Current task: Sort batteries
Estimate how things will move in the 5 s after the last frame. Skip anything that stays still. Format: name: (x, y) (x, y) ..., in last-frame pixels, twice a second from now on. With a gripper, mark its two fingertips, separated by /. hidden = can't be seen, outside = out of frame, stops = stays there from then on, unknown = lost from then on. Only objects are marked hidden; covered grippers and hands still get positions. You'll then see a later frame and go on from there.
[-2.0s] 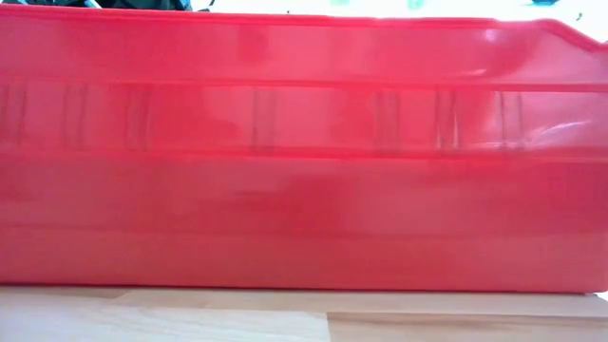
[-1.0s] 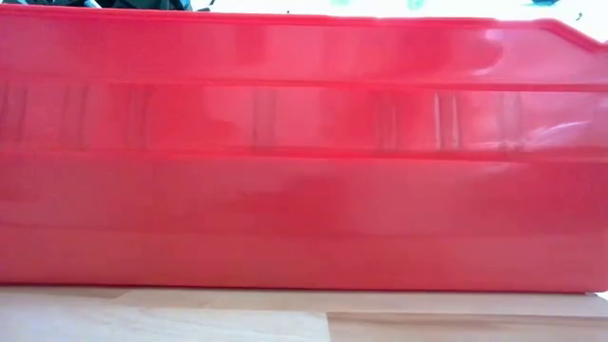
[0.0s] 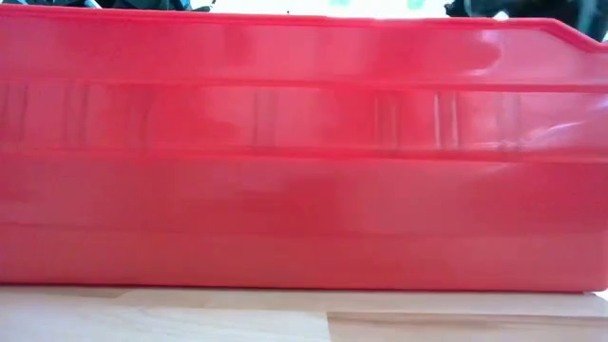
right gripper: (485, 152)/(523, 152) (485, 193)/(523, 193) (482, 219)/(515, 219) (480, 228)/(505, 228) (483, 222)/(503, 222) (485, 199)/(503, 199) (494, 143)/(513, 143) (475, 90)/(494, 90) (465, 83)/(484, 83) (468, 87)/(490, 87) (480, 97)/(508, 97)

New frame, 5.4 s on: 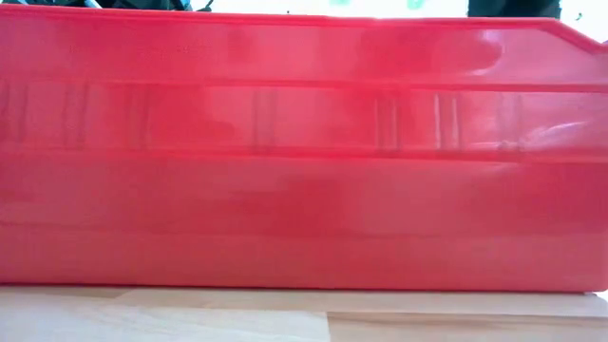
right gripper: (489, 105)/(523, 105) (525, 126)/(558, 126) (545, 150)/(579, 150) (547, 158)/(580, 158) (540, 133)/(573, 133) (506, 114)/(539, 114) (475, 141)/(508, 141) (475, 152)/(508, 152) (475, 152)/(508, 152) (481, 161)/(508, 161) (485, 166)/(507, 166)

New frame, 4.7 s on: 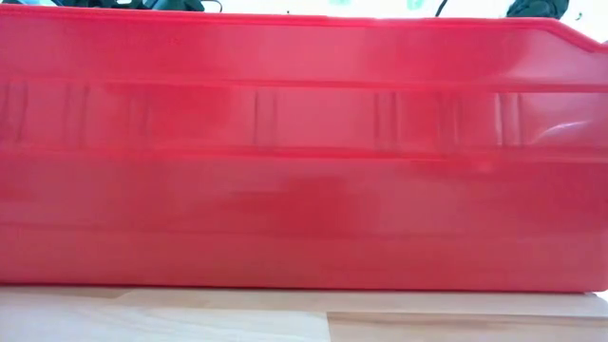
right gripper: (485, 166)/(508, 166) (485, 166)/(506, 166) (475, 158)/(494, 158) (430, 115)/(449, 115) (375, 85)/(394, 85) (351, 109)/(375, 109) (404, 95)/(437, 95) (485, 95)/(518, 95) (417, 152)/(450, 152) (378, 184)/(409, 184) (377, 174)/(406, 174)

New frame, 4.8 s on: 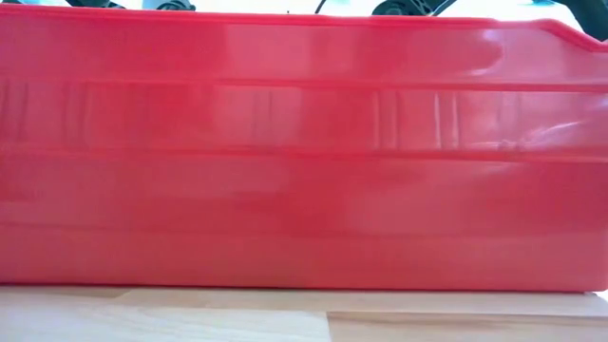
red plastic bin: (295, 152) (295, 152) (295, 152) (317, 151) (329, 151) (324, 152) stops
right gripper: (375, 190)/(404, 190) (379, 149)/(411, 149) (454, 150)/(487, 150) (541, 167)/(571, 167) (567, 163)/(596, 163) (562, 150)/(592, 150) (526, 138)/(559, 138) (497, 114)/(528, 114) (468, 90)/(497, 90) (484, 104)/(515, 104) (532, 143)/(565, 143)

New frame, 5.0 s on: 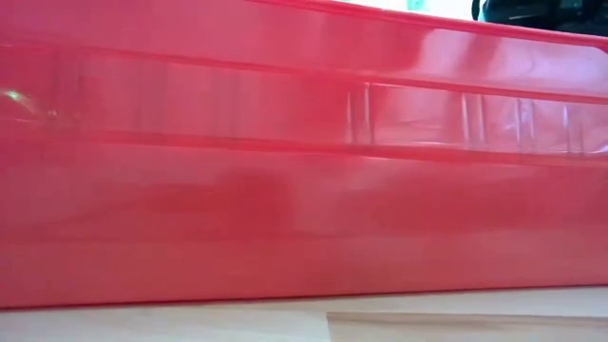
red plastic bin: (321, 152) (320, 152) (316, 152) (307, 152) (290, 153) (281, 156) stops
left gripper: outside outside outside outside outside (29, 123)/(76, 123) (74, 131)/(118, 131) (120, 144)/(159, 144) (130, 149)/(168, 149) stops
right gripper: (532, 143)/(565, 143) (541, 163)/(575, 163) (541, 166)/(575, 166) (541, 166)/(575, 166) (541, 169)/(572, 169) (534, 150)/(566, 150) (456, 131)/(489, 131) (395, 162)/(428, 162) (386, 178)/(415, 178) (389, 187)/(410, 187) (427, 142)/(446, 142)

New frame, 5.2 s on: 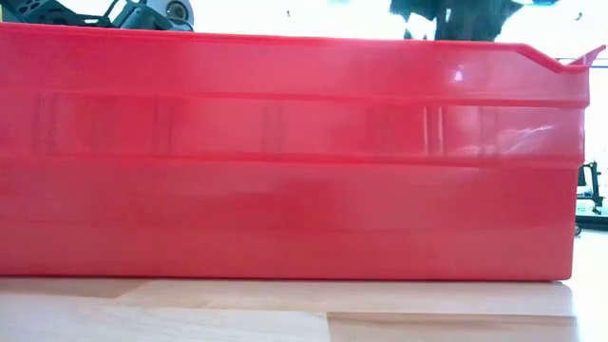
right gripper: (451, 109)/(470, 109) (447, 114)/(465, 114) (442, 152)/(475, 152) (466, 204)/(498, 204) (470, 223)/(493, 223) (470, 218)/(489, 218) (460, 185)/(479, 185) (420, 148)/(439, 148) (402, 127)/(421, 127) (411, 114)/(443, 114) (450, 154)/(483, 154)

